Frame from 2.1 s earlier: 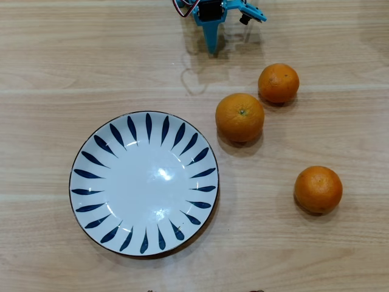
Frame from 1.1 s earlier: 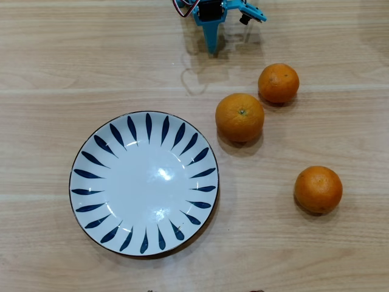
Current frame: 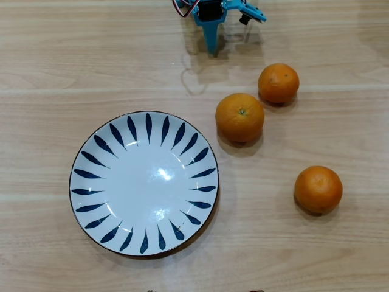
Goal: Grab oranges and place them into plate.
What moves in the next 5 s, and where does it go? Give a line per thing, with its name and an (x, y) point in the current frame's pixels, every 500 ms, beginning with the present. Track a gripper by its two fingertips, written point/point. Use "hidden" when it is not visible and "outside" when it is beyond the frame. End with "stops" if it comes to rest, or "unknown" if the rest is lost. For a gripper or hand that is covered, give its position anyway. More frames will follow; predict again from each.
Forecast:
large orange with green stem: (239, 117) (239, 117) (239, 117) (239, 117) (239, 117) (239, 117) (239, 117) (239, 117) (239, 117) (227, 117) (195, 117)
gripper: (210, 48)/(210, 48) (208, 34)/(208, 34) (235, 55)/(235, 55) (257, 84)/(257, 84) (260, 85)/(260, 85) (248, 99)/(222, 104) (264, 91)/(235, 94) (267, 90)/(230, 93) (269, 108)/(223, 112) (265, 118)/(230, 120) (263, 117)/(233, 120)

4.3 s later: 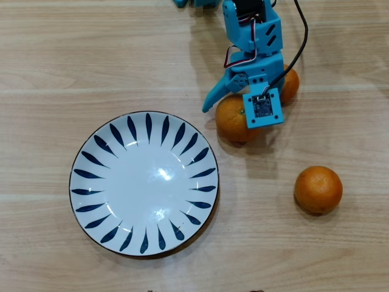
large orange with green stem: (239, 117) (208, 117) (176, 117) (151, 118) (155, 126) (158, 135) (160, 142) (158, 142) (155, 143) stops
gripper: (265, 116)/(222, 118) (264, 119)/(235, 121) (240, 112)/(206, 117) (171, 131)/(135, 130) (171, 143)/(134, 142) (194, 124)/(154, 126) (266, 39)/(258, 43) (290, 38)/(283, 43) (293, 46)/(262, 65) (298, 68)/(266, 86) (294, 76)/(262, 92)

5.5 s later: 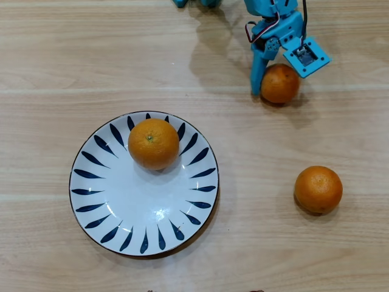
small orange: (280, 83) (287, 82) (271, 85) (213, 68) (140, 131) (86, 175) (105, 178) (116, 179) stops
gripper: (297, 79)/(270, 93) (298, 80)/(280, 89) (284, 87)/(265, 96) (229, 74)/(204, 78) (155, 145)/(128, 145) (101, 176)/(77, 174) (108, 177)/(67, 174) (177, 133)/(174, 133) (314, 136)/(314, 136) (337, 163)/(336, 163) (344, 167)/(300, 187)

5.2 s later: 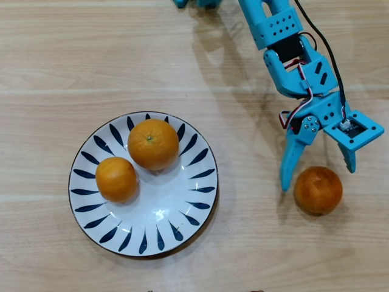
medium orange: (318, 189) (323, 189) (327, 189) (296, 179) (215, 156) (153, 188) (152, 193) (152, 198) (152, 203) stops
gripper: (349, 174)/(305, 195) (347, 185)/(306, 204) (348, 192)/(324, 202) (347, 185)/(324, 197) (238, 165)/(209, 172) (171, 197)/(141, 198) (172, 208)/(140, 209) (187, 179)/(164, 183) (224, 82)/(224, 82) (228, 69)/(228, 69) (224, 62)/(224, 62)

